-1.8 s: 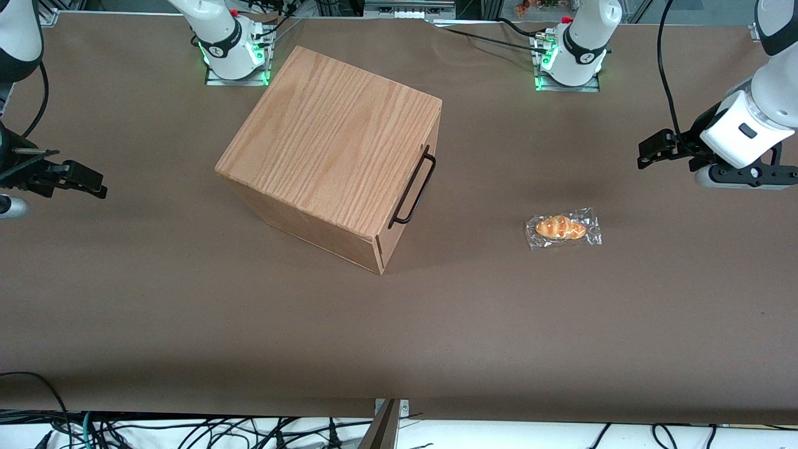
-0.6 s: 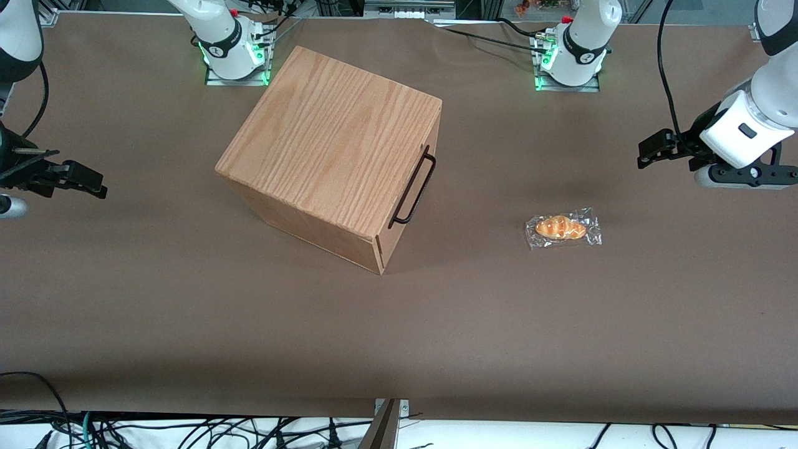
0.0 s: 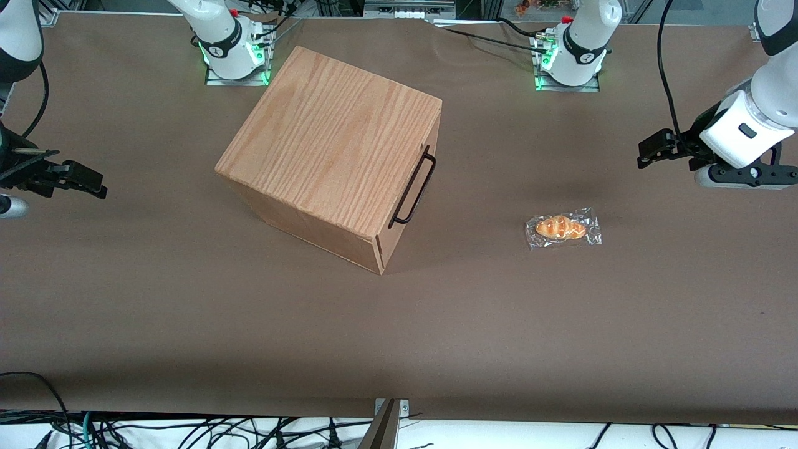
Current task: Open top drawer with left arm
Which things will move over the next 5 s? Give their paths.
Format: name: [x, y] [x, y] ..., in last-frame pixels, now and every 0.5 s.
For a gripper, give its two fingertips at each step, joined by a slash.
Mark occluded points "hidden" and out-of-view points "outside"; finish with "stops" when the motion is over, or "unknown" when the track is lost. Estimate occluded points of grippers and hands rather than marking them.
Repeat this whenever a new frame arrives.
wooden top drawer with black handle: [348, 161] [348, 161] [348, 161] [348, 161] [348, 161] [348, 161] [348, 161] [348, 161] [353, 163] [388, 179] [404, 186]
gripper: [641, 161]/[689, 162] [630, 158]/[678, 160] [547, 154]/[591, 167] [470, 175]/[507, 193] [438, 185]/[474, 204] [420, 182]/[454, 201] [413, 185]/[446, 204] [416, 190]/[449, 209] [420, 194]/[452, 213] [458, 210]/[489, 230] [471, 215]/[502, 234]

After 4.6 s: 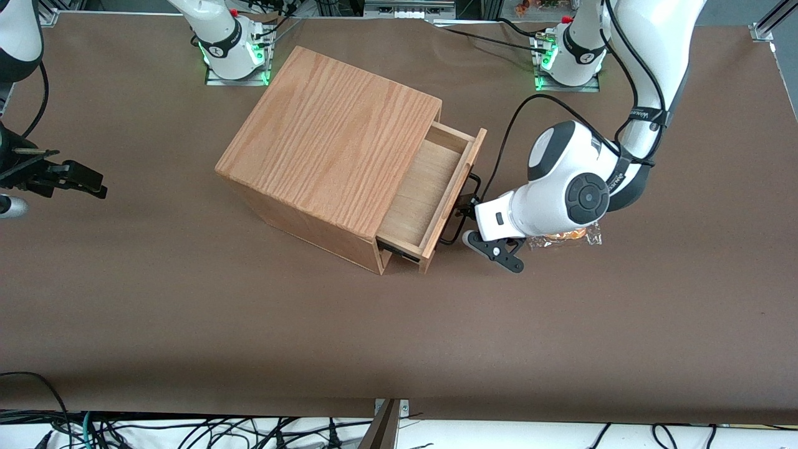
wooden top drawer with black handle: [393, 181] [406, 187] [412, 189] [418, 192] stops
gripper: [460, 211]/[491, 231] [474, 216]/[505, 235] [479, 219]/[511, 238] [487, 222]/[519, 240] [490, 223]/[522, 241] [491, 217]/[523, 235] [560, 203]/[599, 221] [622, 177]/[673, 194] [659, 173]/[713, 185] [651, 171]/[702, 180] [656, 169]/[707, 177]

